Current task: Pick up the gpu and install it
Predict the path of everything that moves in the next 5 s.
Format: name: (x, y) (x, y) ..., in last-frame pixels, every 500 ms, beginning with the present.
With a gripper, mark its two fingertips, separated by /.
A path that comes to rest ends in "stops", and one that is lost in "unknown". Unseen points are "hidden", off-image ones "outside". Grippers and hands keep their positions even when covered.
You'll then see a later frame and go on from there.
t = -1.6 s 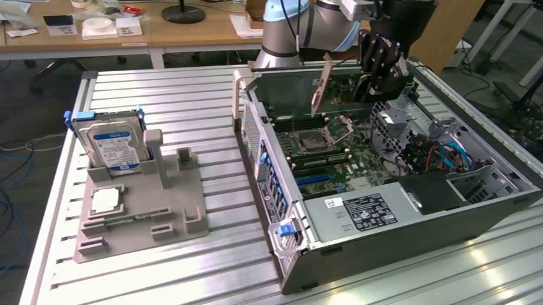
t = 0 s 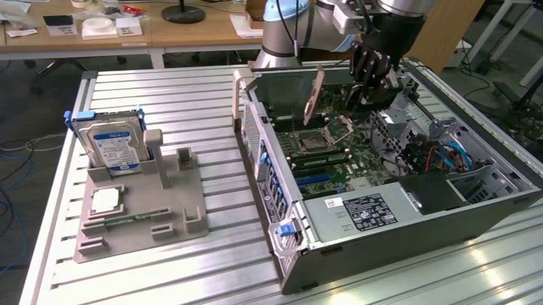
green graphics card with metal bracket: (337, 101) (334, 105) (331, 109) (327, 113) (324, 117) (322, 120) (321, 124) (320, 129) (317, 133) (316, 139) (315, 142)
black robot gripper: (350, 107)/(348, 103) (346, 111)/(345, 106) (343, 114)/(342, 110) (340, 118)/(339, 114) (337, 122)/(336, 118) (335, 125)/(333, 121) (333, 129)/(332, 125) (331, 134)/(330, 129) (329, 137)/(327, 133) (328, 143)/(327, 139) (328, 146)/(326, 142)

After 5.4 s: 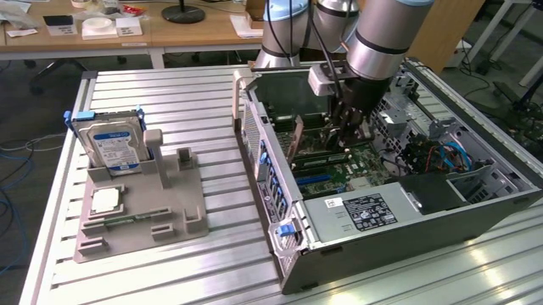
green graphics card with metal bracket: (315, 144) (313, 147) (312, 150) (311, 151) (311, 153) (310, 155) (309, 156) (308, 159) (306, 162) (305, 164) (304, 166)
black robot gripper: (327, 148)/(325, 144) (325, 151)/(323, 147) (324, 154)/(322, 150) (323, 156)/(322, 151) (322, 157)/(321, 153) (321, 159)/(320, 155) (320, 161)/(320, 156) (319, 163)/(318, 159) (318, 166)/(316, 161) stops

